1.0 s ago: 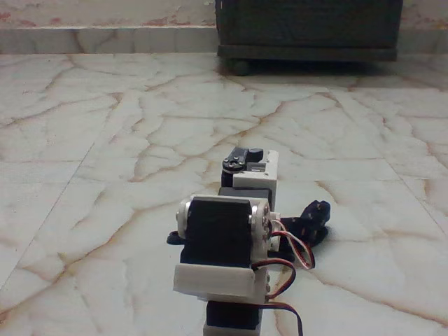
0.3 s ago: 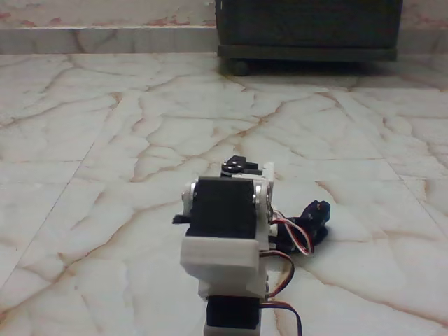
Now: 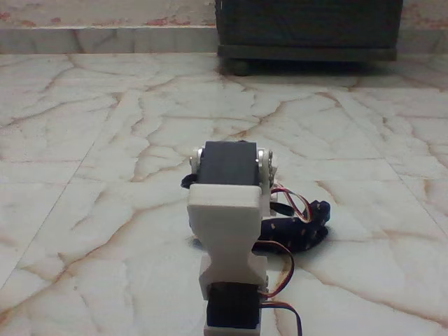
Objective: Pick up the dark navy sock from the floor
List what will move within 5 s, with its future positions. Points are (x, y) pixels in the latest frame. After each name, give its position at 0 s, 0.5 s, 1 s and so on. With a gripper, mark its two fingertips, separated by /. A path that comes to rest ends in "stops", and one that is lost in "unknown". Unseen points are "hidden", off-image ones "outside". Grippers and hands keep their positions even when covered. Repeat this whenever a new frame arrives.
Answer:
dark navy patterned sock: (266, 232) (266, 232) (266, 232) (266, 232) (266, 232) (267, 233) (260, 227) (252, 219) (255, 203) (259, 181) (241, 167)
gripper: (262, 175)/(262, 175) (266, 181)/(266, 181) (274, 203)/(274, 203) (275, 235)/(276, 229) (280, 266)/(281, 262) (284, 282)/(283, 278) (276, 268)/(276, 268) (263, 240)/(263, 240) (259, 216)/(259, 216) (259, 198)/(259, 198) (260, 180)/(260, 180)

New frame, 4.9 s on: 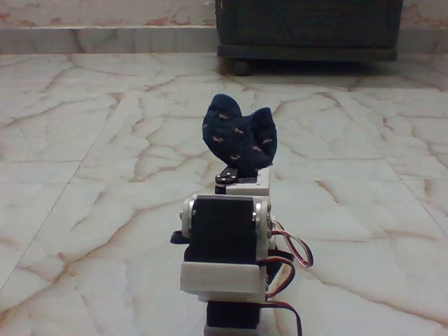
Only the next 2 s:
gripper: (260, 181)/(260, 181) (253, 180)/(252, 180) stops

